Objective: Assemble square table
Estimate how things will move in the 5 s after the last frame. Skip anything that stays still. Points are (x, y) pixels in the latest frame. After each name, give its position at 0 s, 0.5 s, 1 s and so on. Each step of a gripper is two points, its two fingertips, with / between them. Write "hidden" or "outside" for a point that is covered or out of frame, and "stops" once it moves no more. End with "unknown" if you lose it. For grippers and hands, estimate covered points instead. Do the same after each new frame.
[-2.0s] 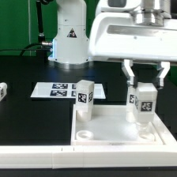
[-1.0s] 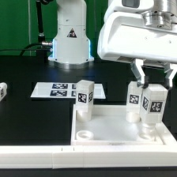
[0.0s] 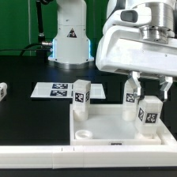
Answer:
gripper: (145, 97)/(159, 99) (139, 97)/(164, 100) (134, 82)/(168, 87) (134, 86)/(168, 90) (136, 93)/(169, 96) (121, 92)/(158, 93) (122, 94)/(159, 95) (134, 94)/(172, 94) (137, 100)/(174, 100) (139, 105)/(161, 105) (141, 106)/(157, 107)

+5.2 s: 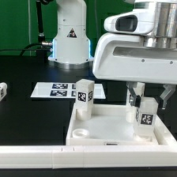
white table leg: (146, 119) (145, 118) (148, 119) (151, 120) stops
white square tabletop with legs: (111, 125) (114, 126) (115, 126) (116, 127) stops
gripper: (140, 106)/(156, 107) (138, 104)/(153, 107) (143, 104)/(154, 109) (139, 102)/(159, 111) (133, 102)/(166, 111) (138, 105)/(175, 109) (136, 108)/(171, 108) (145, 108)/(162, 108) (145, 107)/(162, 109) (145, 106)/(159, 110) (147, 105)/(156, 111)

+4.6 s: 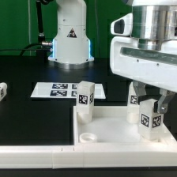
gripper: (146, 106)/(158, 110) (147, 105)/(156, 111) (137, 103)/(168, 113) (135, 106)/(173, 111) (135, 108)/(172, 109) (138, 108)/(165, 108) (143, 108)/(160, 109) (145, 107)/(159, 111) (148, 107)/(158, 112) (140, 104)/(172, 113) (137, 107)/(175, 112)

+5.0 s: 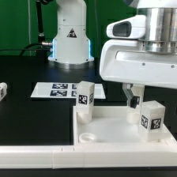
gripper: (137, 107)/(175, 112) (137, 109)/(175, 111) (140, 109)/(166, 109) (144, 109)/(161, 110) (144, 108)/(159, 111) (145, 107)/(157, 112) (141, 104)/(171, 113) (137, 106)/(175, 112) (139, 109)/(175, 111) (138, 110)/(172, 110) (148, 110)/(163, 110)

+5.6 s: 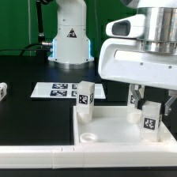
white table leg: (151, 122) (152, 122) (152, 122) (152, 122) (152, 122) (152, 122) (151, 122) (149, 122) (142, 122) (141, 121) (141, 121)
white square tabletop with legs: (116, 127) (116, 127) (116, 127) (116, 127) (116, 127) (116, 127) (115, 127) (115, 126) (110, 124) stops
gripper: (145, 109)/(161, 112) (146, 108)/(158, 113) (138, 105)/(166, 116) (133, 106)/(170, 114) (139, 111)/(175, 111) (141, 112)/(169, 111) (148, 112)/(163, 112) (143, 110)/(160, 113) (135, 108)/(151, 113) (127, 90)/(159, 97) (87, 64)/(120, 67)

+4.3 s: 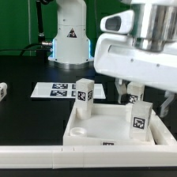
gripper: (130, 106)/(154, 113) (95, 62)/(130, 66) (87, 64)/(121, 67) (40, 58)/(72, 60) (17, 61)/(48, 62) outside/(26, 66) outside/(22, 66) outside/(25, 67) outside/(22, 71) outside/(11, 75) outside/(13, 75)

